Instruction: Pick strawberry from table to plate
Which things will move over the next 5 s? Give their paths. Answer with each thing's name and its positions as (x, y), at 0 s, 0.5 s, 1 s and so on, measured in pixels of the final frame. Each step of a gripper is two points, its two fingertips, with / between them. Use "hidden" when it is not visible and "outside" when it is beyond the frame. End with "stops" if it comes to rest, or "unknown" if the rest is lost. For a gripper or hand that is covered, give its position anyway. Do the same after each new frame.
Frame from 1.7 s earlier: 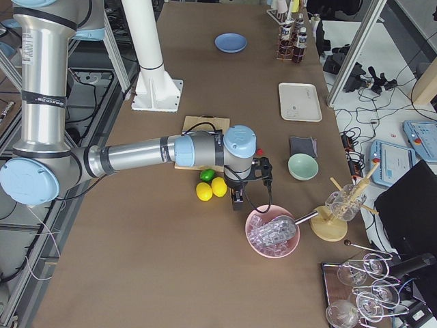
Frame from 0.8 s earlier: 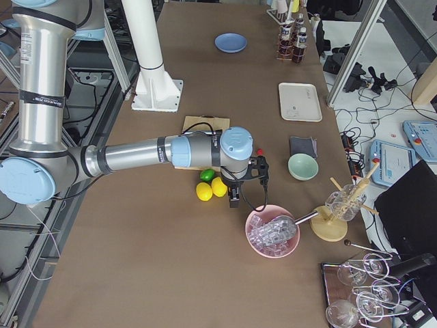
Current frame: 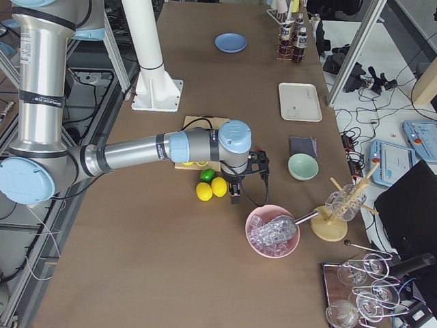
robot's left gripper: outside outside outside/(233, 0) outside outside (240, 1)/(238, 7) (242, 24)/(240, 29) (240, 33)/(238, 37) (240, 34)/(238, 38) (238, 38)/(236, 41) (237, 40)/(236, 40)
robot's right gripper: (231, 177)/(234, 200) (232, 188)/(235, 211) (228, 196)/(231, 219) (227, 201)/(230, 224) (228, 199)/(231, 222) (230, 191)/(235, 213) (229, 188)/(235, 210) (228, 188)/(234, 210) (227, 187)/(233, 209) (228, 184)/(234, 206) (228, 183)/(234, 205)

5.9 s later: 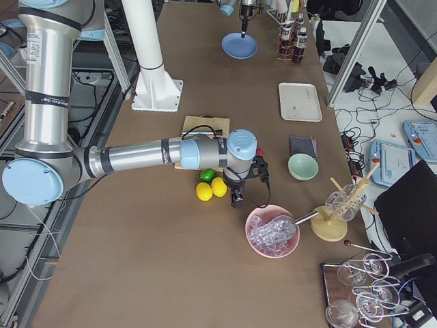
blue plate: (240, 46) (234, 69) (234, 84) (237, 94) (239, 96) stops
red strawberry: (259, 152) (259, 152) (259, 152) (259, 152) (259, 152) hidden (259, 152) (259, 152) (259, 152) (259, 151) (259, 131)
robot's left gripper: (242, 39)/(242, 39) (236, 62)/(236, 62) (234, 79)/(234, 79) (238, 85)/(238, 85) (240, 85)/(240, 87) (241, 65)/(241, 68) (237, 49)/(237, 52) (234, 45)/(234, 48) stops
robot's right gripper: (228, 183)/(234, 204) (228, 183)/(234, 204) (227, 182)/(233, 204) (225, 180)/(231, 202) (225, 176)/(230, 198) (242, 155)/(246, 176) (261, 139)/(264, 156) (263, 140)/(265, 154) (259, 143)/(262, 156) (259, 146)/(260, 154) (263, 137)/(264, 143)

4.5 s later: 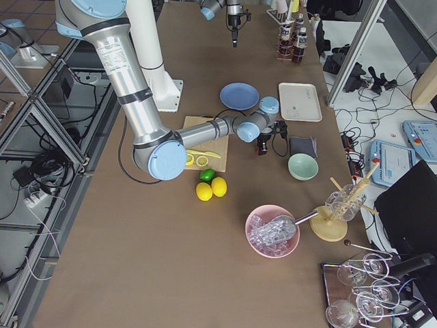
red strawberry: (259, 152) (259, 132) (257, 112) (243, 97) (237, 93) (236, 96) hidden hidden hidden (236, 96) (236, 96)
robot's left gripper: (235, 46)/(234, 49) (235, 46)/(234, 49) (236, 43)/(236, 46) (241, 29)/(240, 33) (242, 25)/(240, 29) (242, 25)/(240, 29) (242, 25)/(240, 29) (241, 23)/(240, 26) (243, 8)/(240, 13) outside outside
robot's right gripper: (259, 146)/(260, 154) (263, 139)/(264, 144) (256, 108)/(257, 112) (241, 90)/(241, 94) (238, 92)/(238, 96) (237, 95)/(237, 99) (239, 90)/(238, 99) (247, 86)/(245, 99) (256, 119)/(259, 134) (253, 181)/(259, 202) (243, 209)/(250, 234)

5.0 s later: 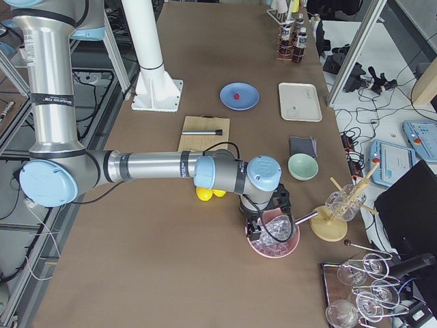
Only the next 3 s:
robot's right gripper: (243, 210)/(250, 234) (242, 212)/(248, 237) (242, 211)/(248, 236) (242, 210)/(249, 234) (241, 213)/(246, 238) (237, 216)/(242, 241) (242, 210)/(248, 235)

